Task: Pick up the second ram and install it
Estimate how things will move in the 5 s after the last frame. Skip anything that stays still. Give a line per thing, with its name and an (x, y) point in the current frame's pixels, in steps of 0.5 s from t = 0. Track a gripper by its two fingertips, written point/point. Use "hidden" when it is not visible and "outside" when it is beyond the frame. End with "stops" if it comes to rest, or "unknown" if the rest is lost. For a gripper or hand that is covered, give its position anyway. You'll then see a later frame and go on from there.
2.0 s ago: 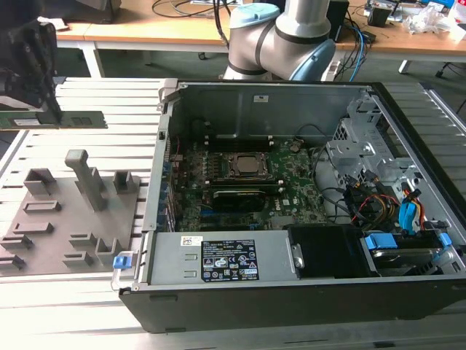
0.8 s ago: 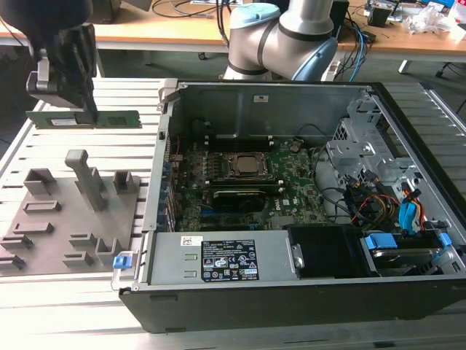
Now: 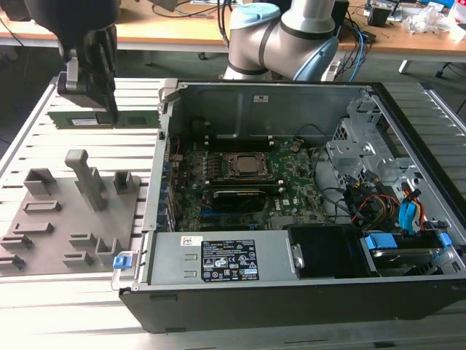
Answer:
green RAM stick: (106, 120) (122, 120) (138, 120) (152, 120) (165, 120) (186, 120) (200, 120) (218, 120) (232, 120) (247, 120) (260, 120)
black robot gripper: (106, 123)/(109, 119) (123, 123)/(125, 119) (139, 123)/(141, 119) (153, 123)/(155, 119) (166, 123)/(167, 119) (188, 123)/(189, 119) (203, 123)/(204, 119) (222, 123)/(222, 119) (236, 123)/(236, 119) (251, 123)/(250, 119) (265, 123)/(264, 119)

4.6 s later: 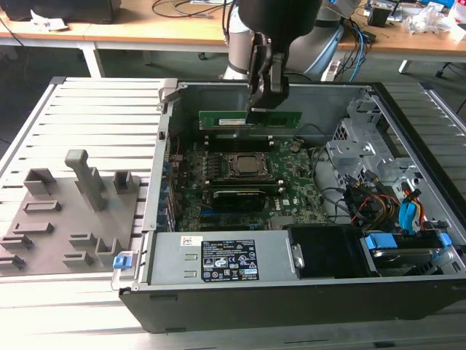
green RAM stick: (250, 120) (262, 120) (275, 122) (277, 120) (276, 120) (275, 123) (274, 125) (274, 127) (274, 129) (273, 131) (273, 133)
black robot gripper: (254, 123)/(253, 119) (267, 123)/(267, 119) (280, 125)/(279, 121) (281, 124)/(281, 119) (280, 123)/(280, 119) (279, 126)/(278, 122) (279, 128)/(278, 124) (278, 130)/(278, 125) (278, 132)/(277, 127) stops

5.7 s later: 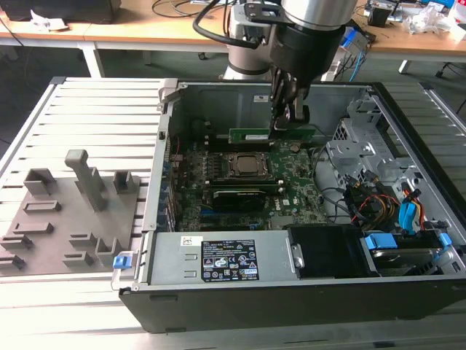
green RAM stick: (271, 136) (269, 136) (266, 137) (264, 139) (264, 140) (262, 139) (261, 137) (260, 138) (260, 139) (259, 141) (258, 143)
black robot gripper: (276, 139)/(275, 134) (274, 139)/(273, 134) (271, 139)/(271, 135) (269, 141)/(268, 136) (268, 142)/(268, 138) (267, 142)/(267, 137) (265, 139)/(265, 135) (264, 140)/(264, 136) (264, 141)/(264, 137) (263, 142)/(263, 138) (262, 145)/(262, 140)

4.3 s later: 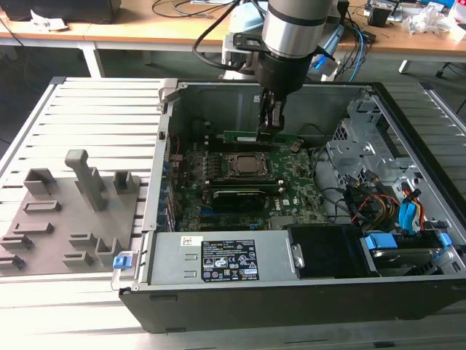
green RAM stick: (260, 140) (259, 142) (257, 145) (256, 147) (254, 150) (253, 154) (253, 158) (252, 163) (250, 167) (249, 171) (247, 175)
black robot gripper: (264, 141)/(264, 137) (262, 144)/(262, 140) (261, 146)/(261, 142) (259, 149)/(259, 144) (258, 151)/(258, 147) (257, 155)/(257, 151) (257, 160)/(257, 155) (256, 164)/(256, 160) (254, 168)/(254, 164) (253, 172)/(253, 168) (251, 176)/(251, 172)

